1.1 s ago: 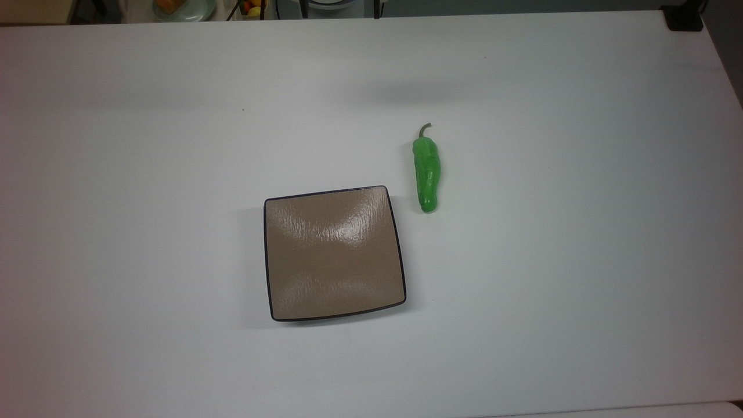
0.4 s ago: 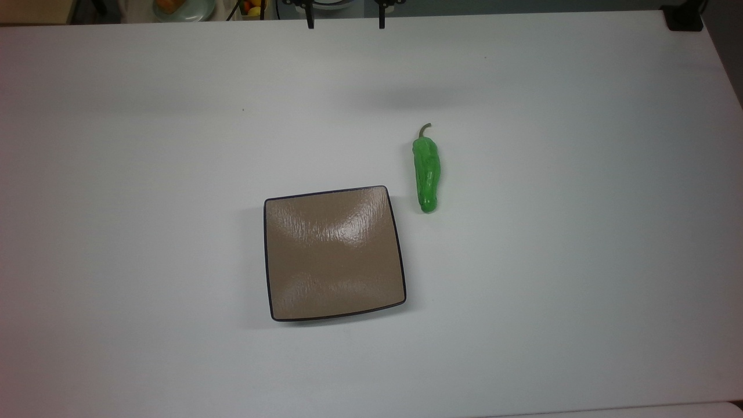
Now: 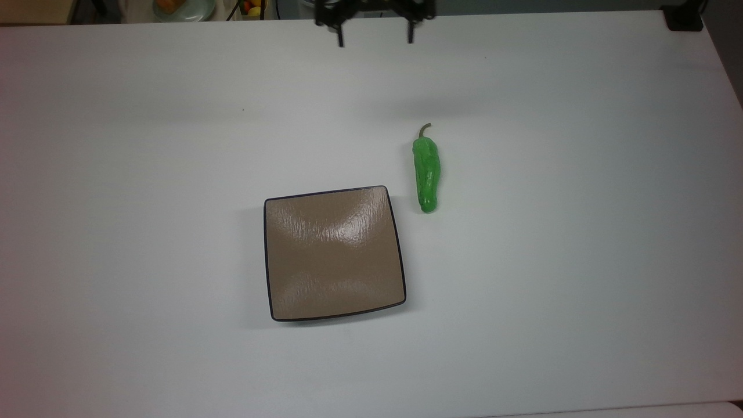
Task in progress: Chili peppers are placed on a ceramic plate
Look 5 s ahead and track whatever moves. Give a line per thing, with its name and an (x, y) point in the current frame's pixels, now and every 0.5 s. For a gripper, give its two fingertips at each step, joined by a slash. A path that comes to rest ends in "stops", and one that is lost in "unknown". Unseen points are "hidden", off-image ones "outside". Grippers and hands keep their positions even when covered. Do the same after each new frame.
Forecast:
green chili pepper: (427, 171) (427, 171) (427, 171) (427, 171) (427, 171) (427, 171) (429, 170) (432, 164) (432, 148) (408, 138) (360, 154)
gripper: (345, 41)/(407, 38) (397, 84)/(457, 78) (402, 122)/(460, 116) (403, 146)/(458, 141) (408, 163)/(459, 157) (411, 170)/(459, 164) (410, 173)/(454, 168) (422, 174)/(441, 172) (425, 153)/(445, 150) (396, 137)/(417, 134) (349, 155)/(372, 153)

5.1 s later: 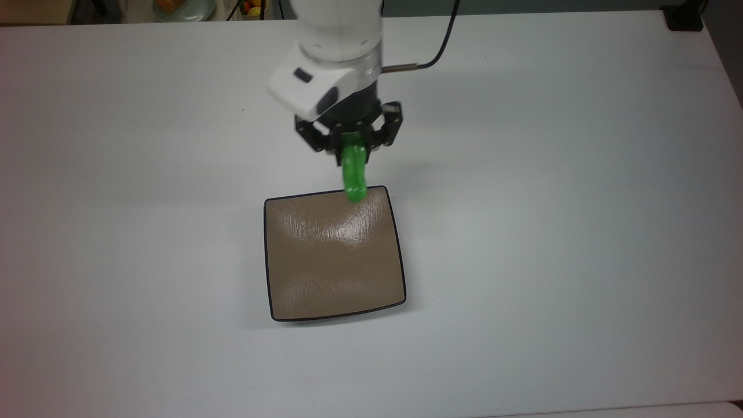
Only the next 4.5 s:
green chili pepper: (353, 157) (324, 205) (324, 246) (332, 262) (334, 265) (328, 267) stops
gripper: (342, 161)/(365, 158) (313, 209)/(337, 208) (314, 251)/(337, 251) (322, 268)/(344, 267) (325, 269)/(346, 268) (312, 266)/(359, 264) (303, 226)/(363, 223) (293, 63)/(359, 60) (315, 3)/outside (322, 37)/(386, 33)

